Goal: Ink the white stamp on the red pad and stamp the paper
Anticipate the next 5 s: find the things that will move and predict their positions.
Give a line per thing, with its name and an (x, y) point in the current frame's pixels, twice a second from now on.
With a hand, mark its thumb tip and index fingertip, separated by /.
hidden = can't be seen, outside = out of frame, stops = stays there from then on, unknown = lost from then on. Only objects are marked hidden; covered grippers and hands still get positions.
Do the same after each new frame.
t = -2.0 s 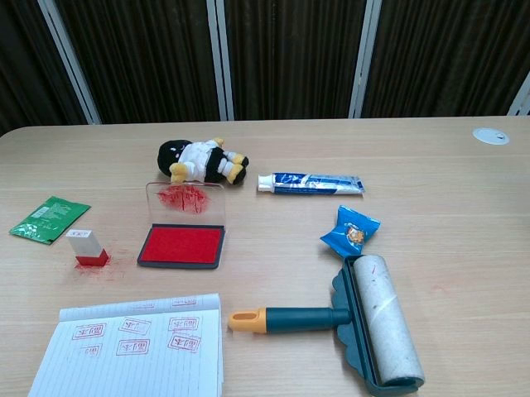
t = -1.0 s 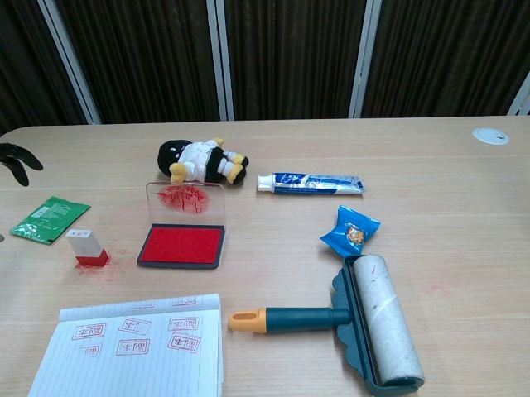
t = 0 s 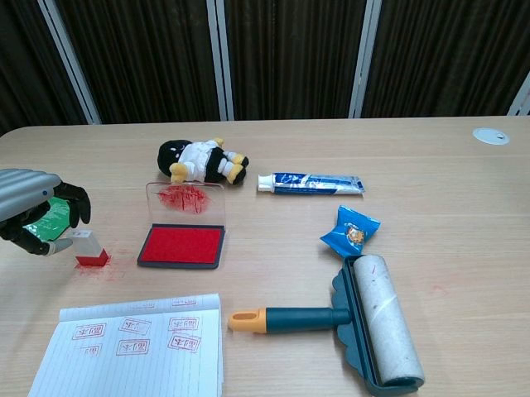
white stamp with red base: (88, 248) (88, 248) (89, 246) (96, 230) (127, 216) (152, 220) (159, 229) (161, 231) (159, 230) (169, 222) (172, 307)
grey and black robot hand: (71, 241)/(86, 222) (81, 245)/(90, 229) (83, 242)/(87, 230) (89, 226)/(91, 215) (123, 210)/(121, 201) (151, 215)/(151, 205) (159, 224)/(160, 214) (161, 227)/(162, 217) (159, 225)/(160, 215) (166, 217)/(165, 204) (169, 304)/(174, 289)

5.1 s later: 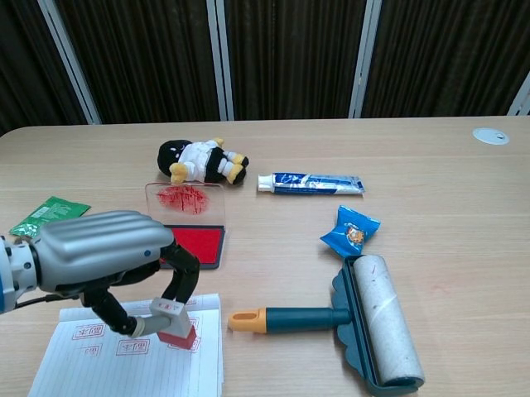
white stamp with red base: (173, 323) (176, 347) (180, 353) (181, 357) (181, 358) (179, 352) (166, 331) (133, 345) (128, 357) (133, 358) (134, 361)
grey and black robot hand: (169, 321)/(176, 306) (172, 350)/(181, 332) (177, 354)/(186, 336) (178, 360)/(187, 343) (180, 363)/(188, 343) (178, 358)/(185, 338) (163, 335)/(167, 316) (129, 350)/(134, 330) (124, 361)/(130, 342) (130, 362)/(136, 343) (133, 367)/(138, 347)

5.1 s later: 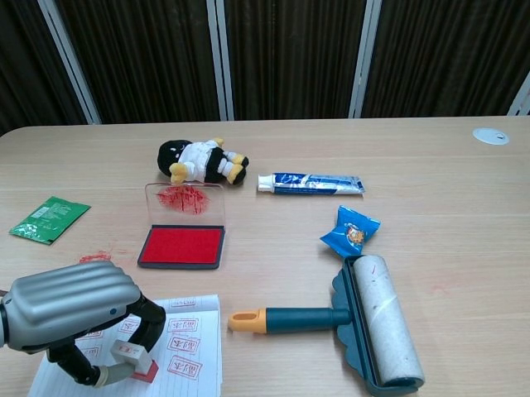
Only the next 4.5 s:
white stamp with red base: (134, 361) (133, 362) (132, 361) (121, 275) (91, 246) (88, 248) (87, 254) (86, 258) stops
grey and black robot hand: (133, 368)/(138, 348) (133, 371)/(137, 350) (131, 368)/(136, 347) (118, 282)/(123, 261) (93, 248)/(94, 233) (90, 249)/(92, 235) (89, 256)/(91, 242) (86, 260)/(94, 244) (83, 260)/(98, 241) (61, 247)/(93, 203)

